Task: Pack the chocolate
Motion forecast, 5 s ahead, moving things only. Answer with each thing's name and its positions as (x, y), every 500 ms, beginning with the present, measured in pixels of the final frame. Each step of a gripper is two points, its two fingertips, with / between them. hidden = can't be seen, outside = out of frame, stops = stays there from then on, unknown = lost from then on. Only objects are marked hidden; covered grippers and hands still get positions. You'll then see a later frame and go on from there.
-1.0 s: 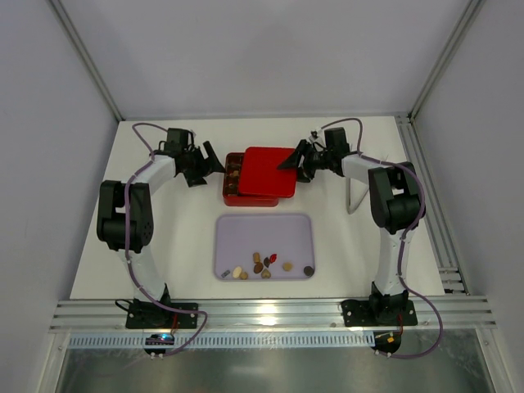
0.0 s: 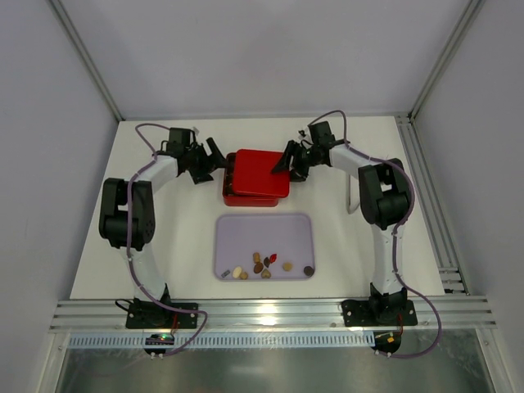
red square lid: (261, 173) (256, 173) (252, 174) (249, 174) (249, 174) (250, 174) (251, 174) stops
robot's left gripper: (214, 178)/(231, 167) (218, 177)/(234, 165) (221, 178)/(237, 166) (222, 179)/(238, 167) (222, 179)/(239, 168) (224, 180)/(240, 169) stops
robot's right gripper: (272, 174)/(281, 181) (265, 173)/(277, 178) (263, 175)/(275, 180) (260, 176)/(274, 180) (259, 177)/(274, 181) (256, 178)/(276, 181) (255, 177)/(276, 180) (254, 179)/(277, 180) (254, 180)/(278, 180) (255, 181)/(278, 180) (257, 186)/(279, 187)

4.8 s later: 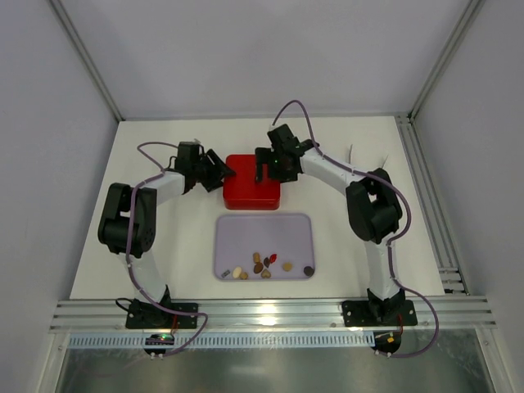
red square lid: (252, 178) (252, 178) (252, 179) (255, 182) (261, 189) (262, 190) (262, 190) (260, 183) (260, 180) stops
red chocolate tin: (252, 183) (252, 184) (252, 184) (255, 187) (261, 193) (262, 195) (262, 195) (260, 188) (260, 185) stops
robot's left gripper: (225, 184)/(235, 175) (226, 182)/(235, 174) (226, 186)/(240, 175) (228, 192)/(246, 179) (233, 203)/(253, 191) (233, 212)/(253, 202) (234, 214)/(252, 205) (235, 207)/(251, 198) (236, 206)/(250, 196) (234, 199)/(247, 192) (228, 183)/(244, 175)
robot's right gripper: (256, 183)/(279, 183) (259, 187)/(279, 188) (261, 187)/(280, 189) (262, 191)/(282, 194) (269, 199)/(289, 203) (271, 202)/(290, 206) (275, 210)/(291, 214) (274, 193)/(288, 198) (275, 190)/(288, 195) (276, 189)/(289, 193) (275, 174)/(292, 179)

